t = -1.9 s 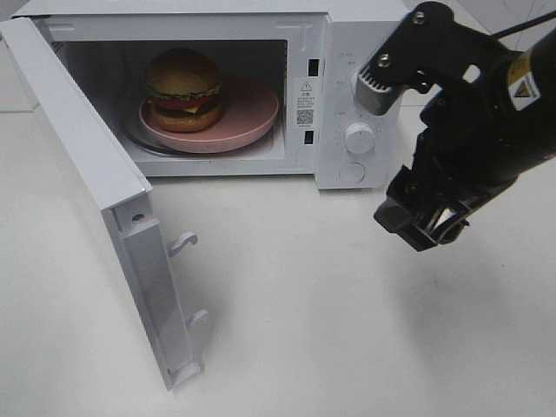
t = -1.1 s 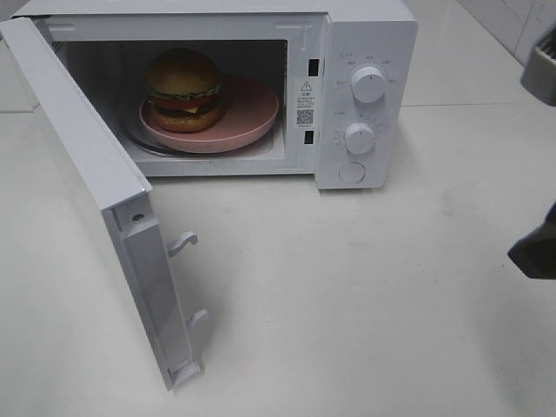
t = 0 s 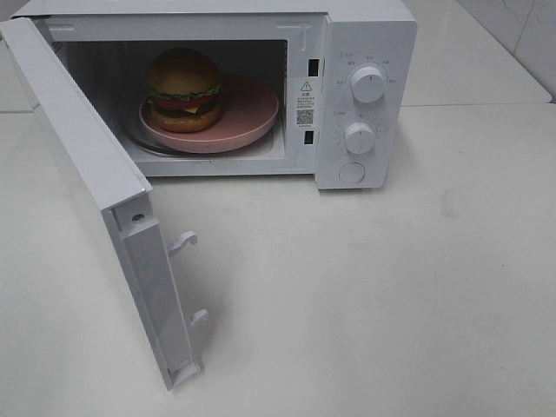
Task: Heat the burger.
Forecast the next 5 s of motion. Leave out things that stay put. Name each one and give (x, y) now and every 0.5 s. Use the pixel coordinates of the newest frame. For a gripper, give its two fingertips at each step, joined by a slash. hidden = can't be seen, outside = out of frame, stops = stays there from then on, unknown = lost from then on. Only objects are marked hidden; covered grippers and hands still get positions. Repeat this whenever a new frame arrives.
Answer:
white microwave door: (101, 189) (101, 189) (101, 189) (101, 189) (101, 189) (101, 189) (101, 189) (101, 189) (101, 189) (101, 189) (120, 178)

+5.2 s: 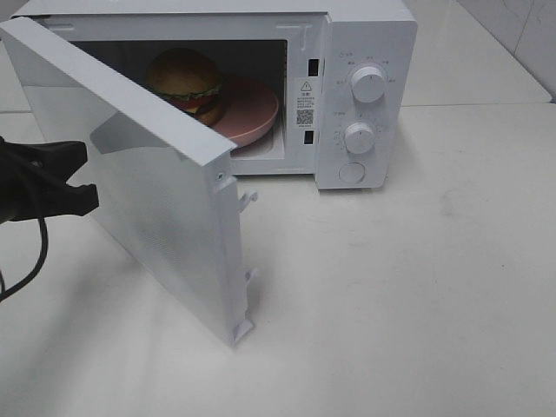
white microwave door: (133, 170) (169, 141) (177, 118) (177, 107) stops
left gripper: (81, 148)/(85, 155) (137, 123)/(145, 129) (173, 95)/(181, 98) (201, 90)/(209, 92) (227, 107)/(237, 110) (254, 128)/(265, 132) (249, 187)/(254, 195) (222, 271)/(217, 284) (21, 207)/(12, 221) outside outside

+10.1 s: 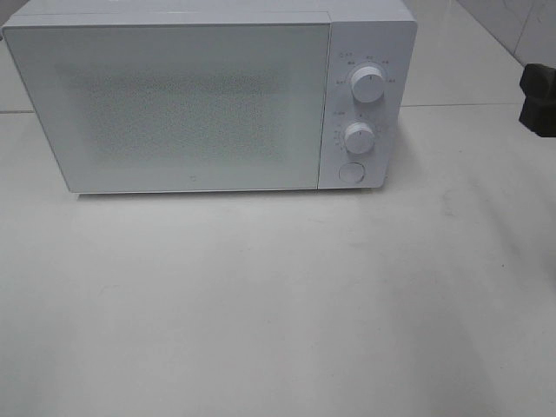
right gripper: (529, 69)/(554, 71) (475, 83)/(516, 97) (415, 141)/(469, 151) (366, 146)/(422, 149) (334, 140)/(393, 140) (326, 133)/(386, 134) (329, 131)/(384, 133) (338, 132)/(376, 134) (343, 130)/(374, 139) (348, 127)/(371, 146) (354, 125)/(366, 149)

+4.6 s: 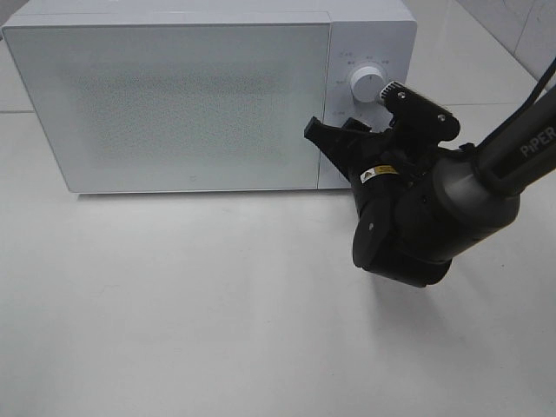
right gripper: (349, 126)/(371, 147) (355, 124)/(364, 150) (360, 124)/(358, 152) (364, 124)/(354, 151) (366, 125)/(351, 151) (367, 125)/(350, 150) (367, 124)/(350, 152) (359, 126)/(351, 152) (349, 129)/(352, 152) (339, 132)/(354, 152) (311, 211)/(318, 208)

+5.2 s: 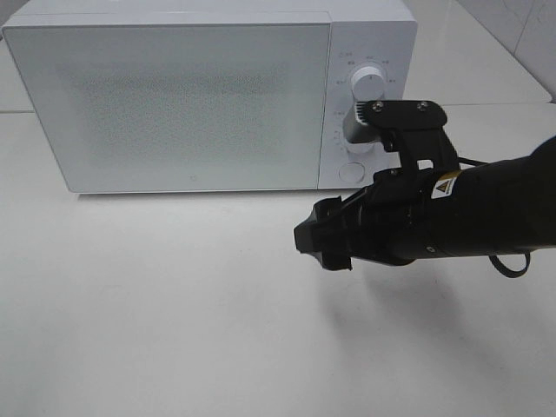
right gripper: (300, 243)/(304, 230) (333, 337)/(322, 320) (399, 344)/(384, 325) outside outside outside outside outside outside (531, 80)/(536, 62) (505, 77)/(512, 59)

